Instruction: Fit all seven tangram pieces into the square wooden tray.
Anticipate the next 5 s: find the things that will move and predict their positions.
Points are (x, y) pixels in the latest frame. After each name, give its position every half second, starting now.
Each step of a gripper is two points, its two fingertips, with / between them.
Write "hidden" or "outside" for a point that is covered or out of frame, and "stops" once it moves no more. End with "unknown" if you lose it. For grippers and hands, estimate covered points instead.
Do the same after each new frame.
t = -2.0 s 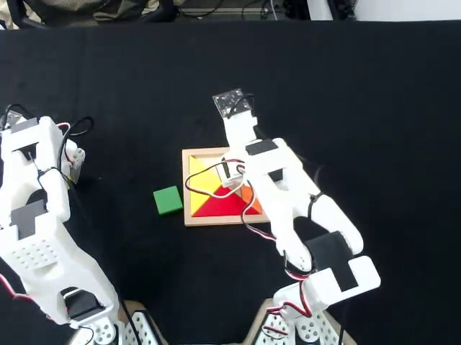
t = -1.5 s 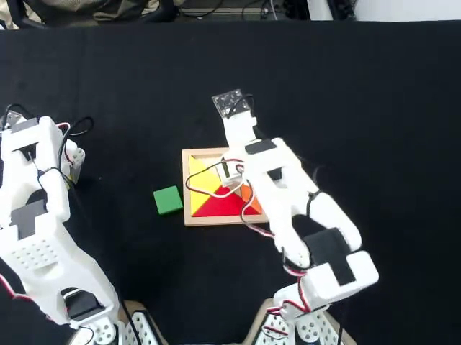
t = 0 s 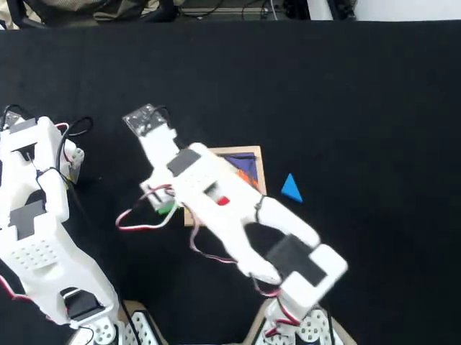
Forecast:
green square piece: (168, 201) hidden (168, 203) (200, 188) (223, 183) hidden hidden hidden hidden hidden hidden
right gripper: (162, 201)/(183, 186) (155, 208)/(179, 194) (157, 208)/(179, 196) (191, 195)/(209, 181) (217, 184)/(235, 169) (222, 175)/(240, 160) (220, 176)/(238, 161) (216, 178)/(233, 163) (216, 177)/(233, 162) (218, 176)/(237, 160) (239, 174)/(258, 160)

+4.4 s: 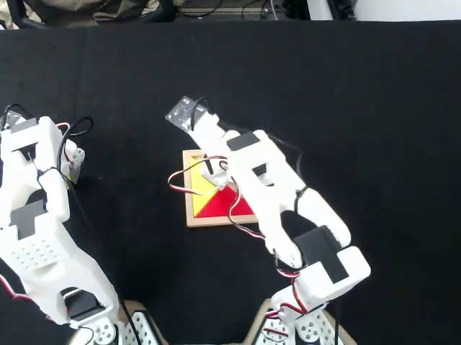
blue triangle piece: hidden hidden hidden hidden hidden (291, 190) (291, 192) (290, 190) hidden hidden (225, 186)
left gripper: (70, 187)/(62, 188) (70, 187)/(62, 188) (70, 187)/(62, 188) (71, 187)/(63, 187) (72, 186)/(64, 187) (72, 186)/(64, 187) (72, 186)/(64, 187) (72, 186)/(64, 187) (72, 186)/(64, 187) (72, 186)/(64, 187) (98, 171)/(90, 171)
right gripper: (214, 177)/(233, 160) (235, 174)/(254, 160) (256, 171)/(275, 159) (271, 174)/(290, 164) (276, 184)/(296, 177) (280, 191)/(300, 186) (282, 193)/(299, 188) (283, 193)/(297, 187) (246, 189)/(256, 178) (230, 192)/(236, 178) (268, 175)/(280, 166)

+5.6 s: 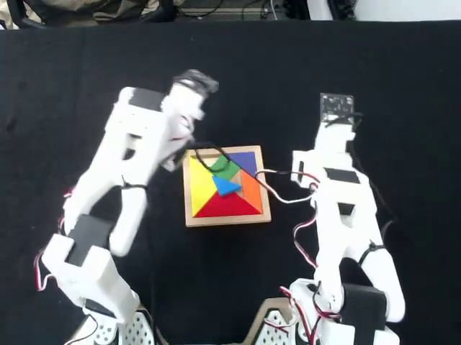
blue triangle piece: (225, 186) (225, 186) (227, 186) hidden hidden hidden hidden (207, 160) stops
left gripper: (179, 160)/(169, 155) (212, 187)/(199, 173) (229, 187)/(215, 175) (231, 188)/(219, 177) (223, 173)/(211, 164) (214, 165)/(201, 159) (213, 164)/(199, 158) (201, 163)/(188, 158) (170, 142)/(156, 139) (118, 140)/(104, 139) (95, 158)/(86, 160)
right gripper: (311, 172)/(331, 172) (314, 172)/(332, 173) (320, 172)/(338, 174) (321, 172)/(339, 175) (321, 172)/(339, 175) (321, 172)/(339, 175) (321, 172)/(339, 175) (321, 172)/(339, 175) (322, 170)/(340, 172) (318, 160)/(336, 161) (302, 163)/(317, 162)

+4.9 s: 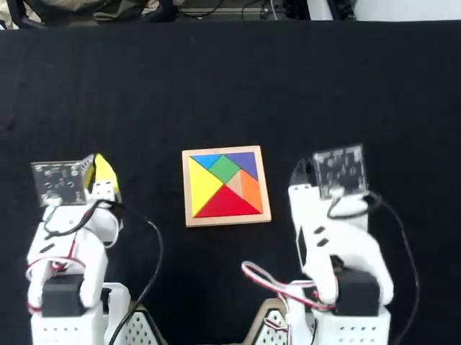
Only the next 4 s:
left gripper: (99, 154)/(89, 157) (80, 173)/(73, 175) (97, 196)/(89, 197) (111, 213)/(104, 213) (117, 218)/(110, 218) stops
right gripper: (303, 160)/(319, 158) (298, 179)/(310, 178) (299, 201)/(309, 199) (300, 214)/(308, 212) stops

